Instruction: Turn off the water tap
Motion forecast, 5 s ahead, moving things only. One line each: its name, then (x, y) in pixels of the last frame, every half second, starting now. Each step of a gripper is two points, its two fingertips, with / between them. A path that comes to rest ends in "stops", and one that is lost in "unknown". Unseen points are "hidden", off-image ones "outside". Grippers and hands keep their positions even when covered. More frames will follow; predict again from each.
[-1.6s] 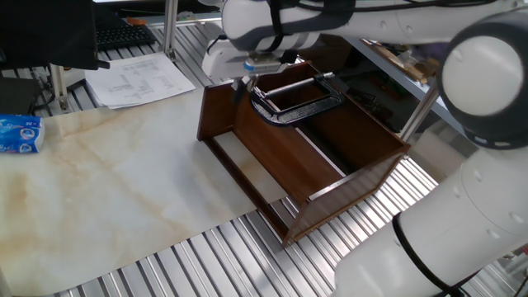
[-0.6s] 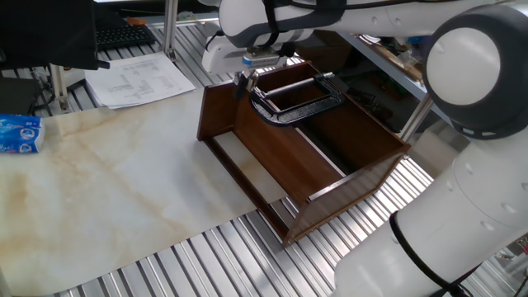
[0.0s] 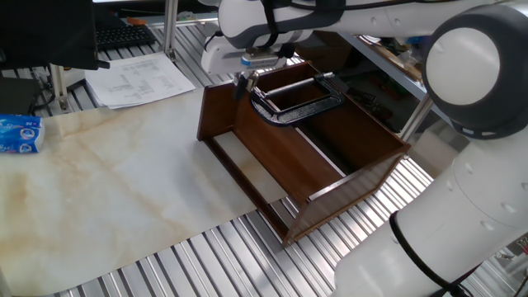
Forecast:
robot gripper: (235, 98)/(238, 100) (235, 98)/(238, 100) (234, 94)/(238, 95) (233, 87)/(236, 88) (233, 87)/(237, 89) (235, 89)/(238, 91) (234, 86)/(238, 87) (234, 81)/(237, 83) (234, 77)/(237, 79) stops

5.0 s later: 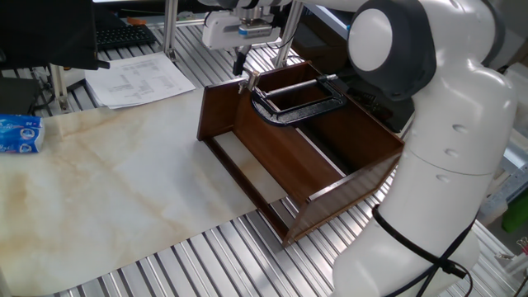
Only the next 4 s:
robot gripper: (235, 74)/(238, 76) (238, 72)/(241, 73) (239, 70)/(243, 72) (240, 69)/(244, 71) (242, 68)/(245, 69) (241, 68)/(244, 70) (232, 67)/(235, 69) (226, 67)/(229, 69) (218, 68)/(222, 70)

